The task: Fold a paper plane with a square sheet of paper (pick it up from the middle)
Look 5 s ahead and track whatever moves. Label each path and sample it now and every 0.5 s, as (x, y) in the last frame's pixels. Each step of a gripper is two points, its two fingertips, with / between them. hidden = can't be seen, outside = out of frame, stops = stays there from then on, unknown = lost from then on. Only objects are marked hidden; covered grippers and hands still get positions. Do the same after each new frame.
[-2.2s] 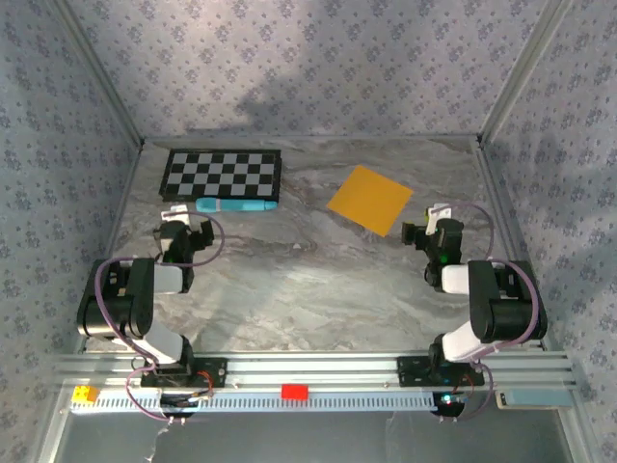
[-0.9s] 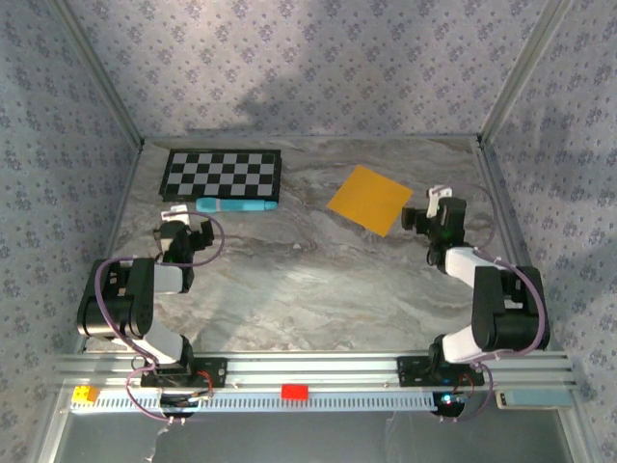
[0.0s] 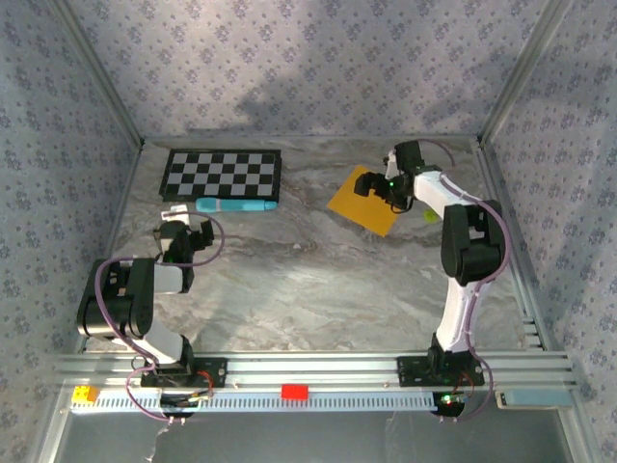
orange paper sheet: (370, 200) (369, 200) (345, 234) (325, 251) (304, 268) (292, 278) (290, 280) (290, 280) (290, 280) (291, 280) (295, 277)
robot's left gripper: (169, 228)/(202, 222) (168, 226)/(201, 220) (154, 223)/(186, 207) (199, 256)/(220, 242) (217, 257)/(238, 244) (222, 264)/(242, 253) (260, 271)/(286, 270) (276, 276)/(302, 280) (277, 279)/(303, 282) (277, 281)/(302, 284) (284, 279)/(300, 282)
robot's right gripper: (359, 191)/(384, 201) (354, 202)/(380, 211) (336, 244)/(362, 245) (290, 293)/(315, 284) (286, 275)/(315, 277) (280, 273)/(311, 279) (343, 254)/(369, 264) (343, 256)/(368, 266) (344, 260)/(369, 270) stops

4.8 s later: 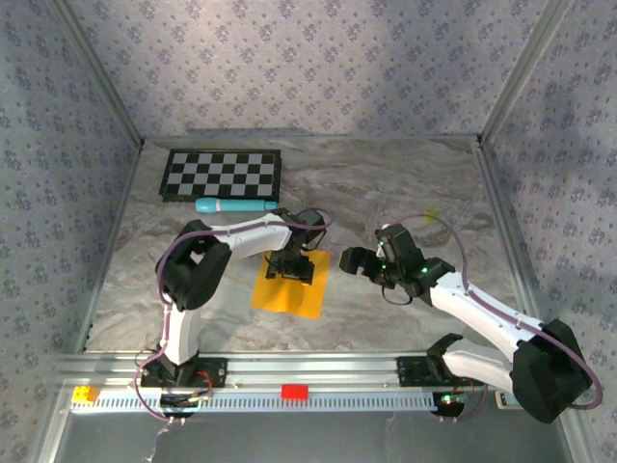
orange paper sheet: (291, 280) (302, 272) (320, 264) (326, 264) (321, 269) (316, 271) (312, 272) stops
robot's left gripper: (280, 280)/(302, 284) (291, 268)/(302, 269) (316, 254)/(326, 250) (316, 266)/(324, 260) (310, 273)/(319, 267) (299, 275)/(314, 268) (292, 274)/(305, 270) (291, 275)/(304, 274) stops
robot's right gripper: (343, 262)/(369, 272) (352, 259)/(379, 269) (372, 243)/(394, 259) (364, 247)/(385, 263) (356, 250)/(375, 265) (348, 248)/(368, 261) (345, 251)/(365, 264) (341, 252)/(362, 265) (340, 253)/(360, 266) (339, 254)/(360, 266) (338, 258)/(357, 269)

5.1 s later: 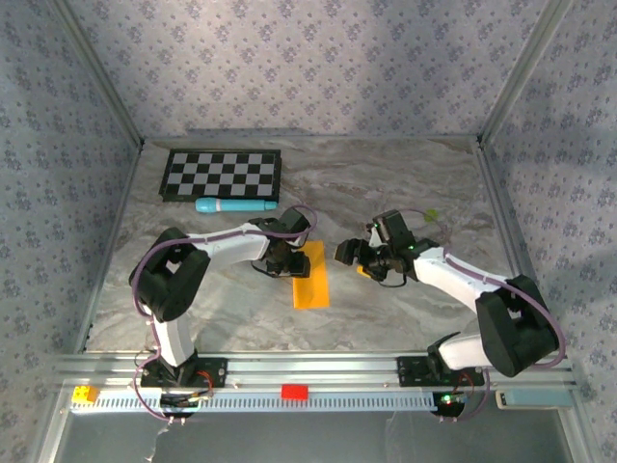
robot's left gripper: (289, 275)/(303, 275) (289, 275)/(303, 275) (289, 276)/(303, 275) (290, 276)/(303, 276) (289, 276)/(303, 276) (289, 276)/(303, 276) (289, 276)/(303, 276) (290, 275)/(304, 276) (301, 258)/(306, 257) (312, 264)/(312, 264) (304, 275)/(304, 275)
robot's right gripper: (337, 258)/(356, 269) (334, 260)/(354, 271) (334, 264)/(349, 272) (332, 264)/(341, 268) (333, 264)/(342, 268) (330, 267)/(335, 269) (319, 269)/(319, 269) (317, 273)/(318, 273) (325, 270)/(325, 270) stops

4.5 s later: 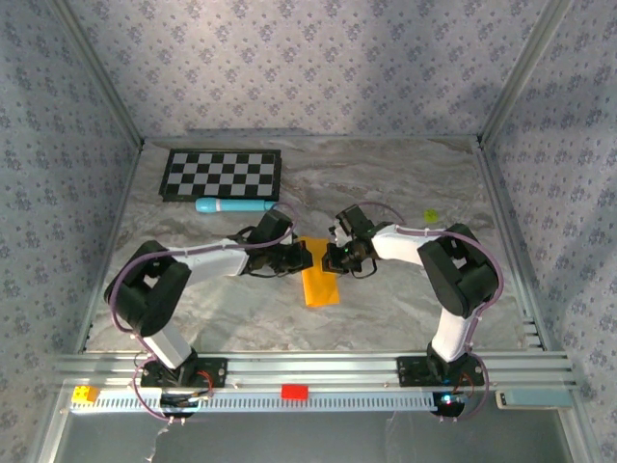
robot's left gripper: (312, 264)/(312, 264) (304, 275)/(304, 275) (305, 272)/(305, 272) (308, 284)/(308, 284) (309, 282)/(310, 282) (310, 292)/(311, 291) (309, 290)/(311, 289) (310, 299)/(312, 298) (306, 308)/(307, 307) (299, 265)/(300, 264) (306, 264)/(307, 264)

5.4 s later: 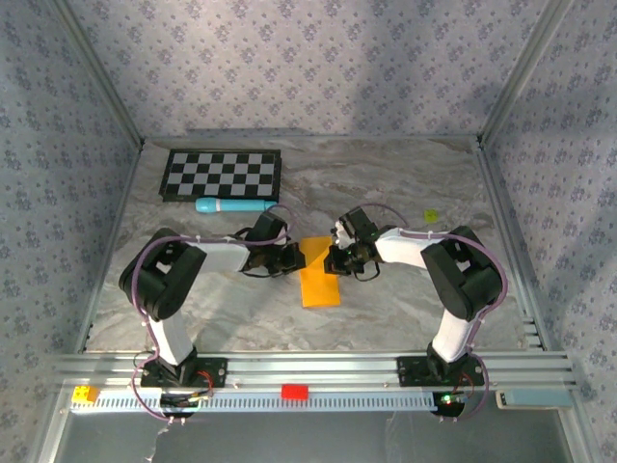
robot's left gripper: (304, 266)/(305, 266) (308, 251)/(308, 251) (304, 255)/(306, 255) (305, 250)/(307, 249) (300, 244)/(301, 244) (296, 239)/(298, 239) (310, 238)/(312, 238) (305, 252)/(306, 252) (297, 244)/(300, 243) (304, 235)/(307, 233) (310, 269)/(312, 268)

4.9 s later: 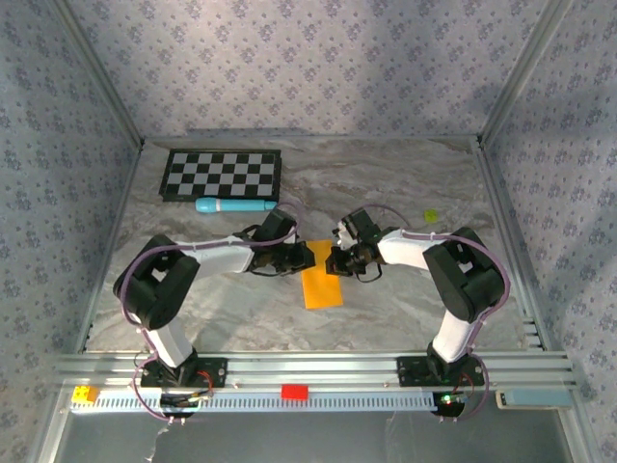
robot's left gripper: (312, 265)/(314, 264) (307, 273)/(310, 272) (314, 279)/(317, 278) (309, 291)/(312, 290) (314, 301)/(317, 300) (309, 298)/(313, 297) (308, 259)/(310, 259) (314, 242)/(316, 241) (312, 249)/(314, 248) (309, 256)/(311, 255) (310, 256)/(312, 255)
robot's right gripper: (328, 273)/(328, 273) (328, 273)/(329, 273) (329, 273)/(329, 273) (329, 273)/(329, 273) (329, 273)/(329, 273) (328, 272)/(333, 273) (344, 258)/(353, 260) (353, 275)/(362, 280) (347, 286)/(355, 290) (340, 291)/(351, 297) (332, 286)/(342, 292)

